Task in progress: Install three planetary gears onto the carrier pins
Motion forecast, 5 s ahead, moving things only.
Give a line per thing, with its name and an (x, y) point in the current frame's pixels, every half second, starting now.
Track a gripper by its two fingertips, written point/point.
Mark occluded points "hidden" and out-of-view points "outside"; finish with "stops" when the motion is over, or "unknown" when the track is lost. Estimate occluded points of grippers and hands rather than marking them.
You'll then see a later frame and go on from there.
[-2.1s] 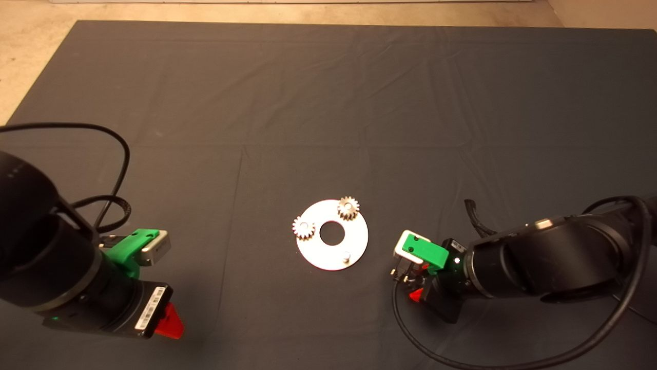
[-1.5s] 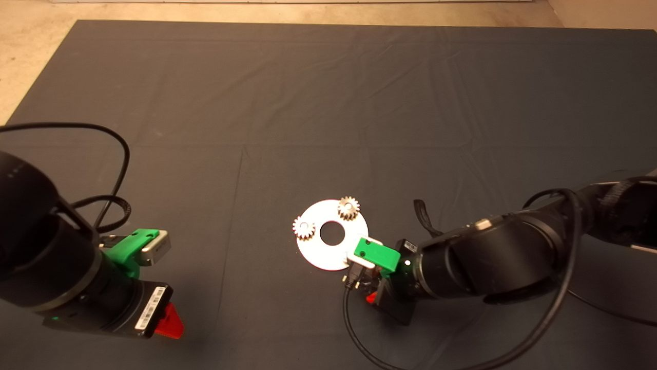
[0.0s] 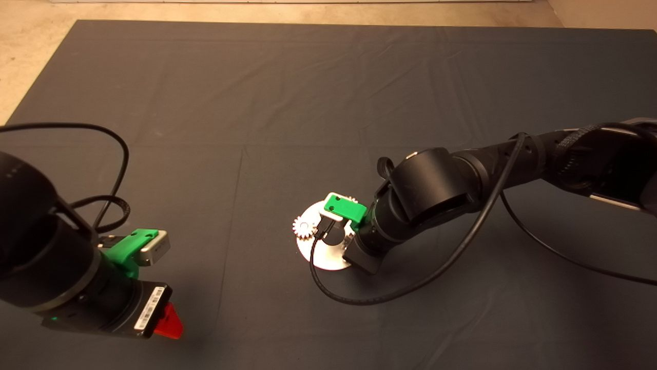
small metal gear: (350, 242) (347, 242) (347, 243) (345, 247) (343, 252) stops
robot's right gripper: (351, 258)/(360, 243) (348, 258)/(356, 243) (348, 258)/(355, 242) (348, 260)/(353, 243) (343, 267)/(348, 249) (343, 268)/(347, 250) (342, 268)/(346, 250) (342, 267)/(346, 248) (344, 262)/(349, 244) (346, 259)/(350, 241) (348, 266)/(352, 248)

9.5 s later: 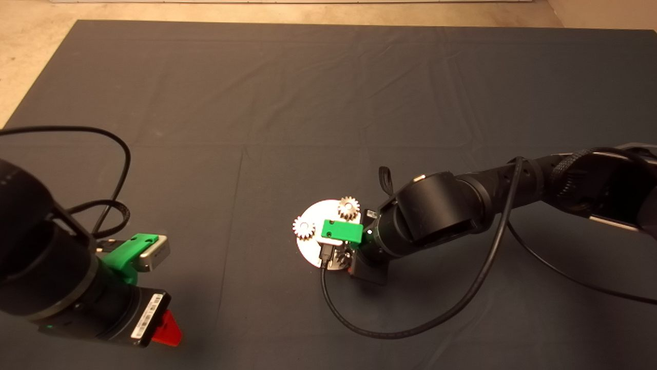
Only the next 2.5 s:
robot's left gripper: (119, 339)/(170, 342) (120, 339)/(171, 342) (120, 339)/(171, 342) (121, 340)/(172, 345) (119, 346)/(176, 353) (113, 347)/(178, 355)
robot's right gripper: (352, 268)/(356, 247) (359, 272)/(364, 245) (388, 270)/(394, 235) (460, 259)/(485, 234) (496, 286)/(539, 274) (515, 307)/(571, 302)

